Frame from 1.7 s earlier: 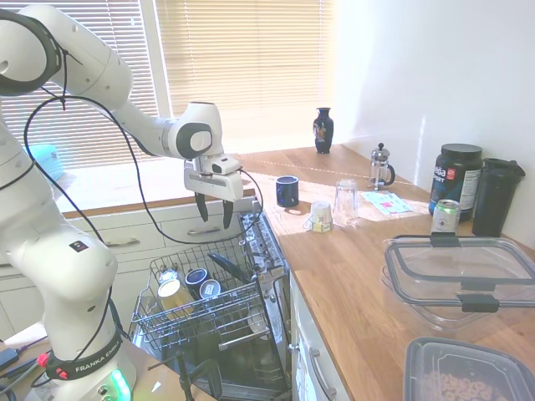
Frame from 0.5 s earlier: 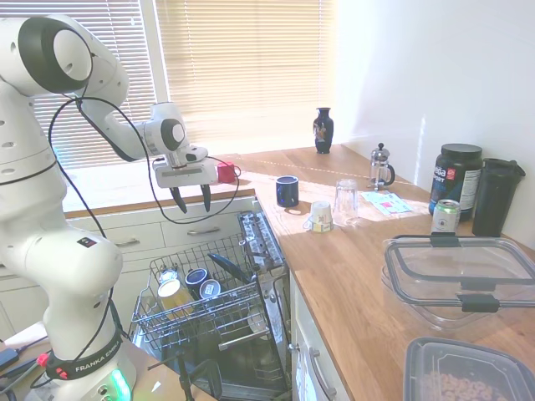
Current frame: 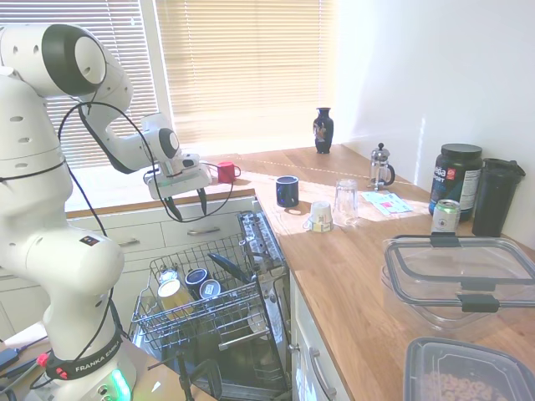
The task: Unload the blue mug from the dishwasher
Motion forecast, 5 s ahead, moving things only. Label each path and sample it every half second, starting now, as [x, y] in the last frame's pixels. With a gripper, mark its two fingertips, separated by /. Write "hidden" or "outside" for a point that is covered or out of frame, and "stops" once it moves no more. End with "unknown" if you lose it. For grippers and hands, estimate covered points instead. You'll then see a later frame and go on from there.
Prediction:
gripper: [206, 212]/[183, 218] [201, 225]/[179, 232] [191, 241]/[169, 246] [190, 247]/[169, 254] [202, 249]/[183, 257] [205, 256]/[186, 264] [210, 259]/[192, 266] [211, 265]/[193, 272] [210, 273]/[191, 280] stops

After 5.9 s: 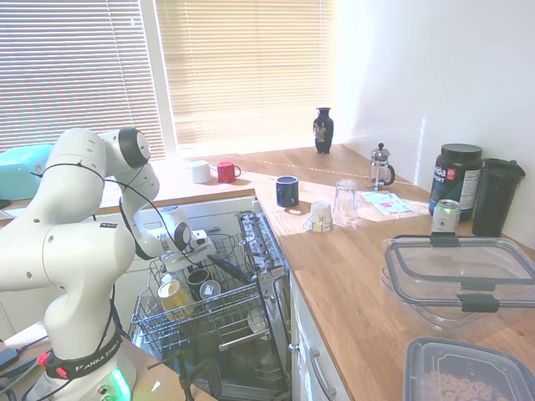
dark blue mug: [201, 285] [200, 285] [199, 283] [200, 271] [204, 252] [211, 232] [223, 218] [240, 207] [258, 201] [274, 200] [285, 203]
gripper: [202, 276]/[200, 277] [201, 276]/[200, 277] [200, 271]/[198, 272] [198, 259]/[197, 260] [203, 238]/[201, 239] [210, 219]/[209, 220] [224, 205]/[222, 205] [240, 192]/[239, 193] [262, 187]/[261, 188] [278, 188]/[276, 189] [289, 190]/[288, 191]

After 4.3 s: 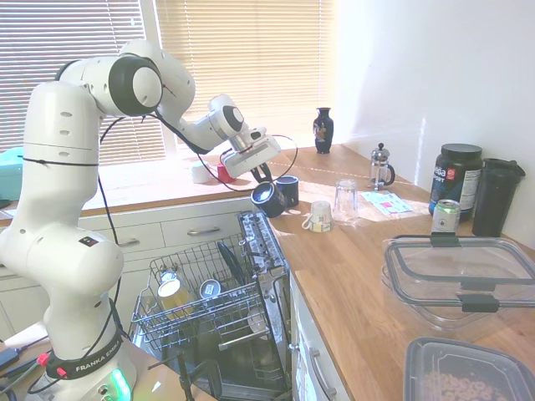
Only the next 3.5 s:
dark blue mug: [268, 199] [283, 203] [288, 204] [302, 205] stops
gripper: [272, 186]/[270, 187] [286, 190]/[284, 191] [292, 195]/[291, 196] [309, 197]/[307, 197] [307, 194]/[305, 194] [305, 196]/[304, 196] [308, 197]/[307, 198] [316, 180]/[306, 182]

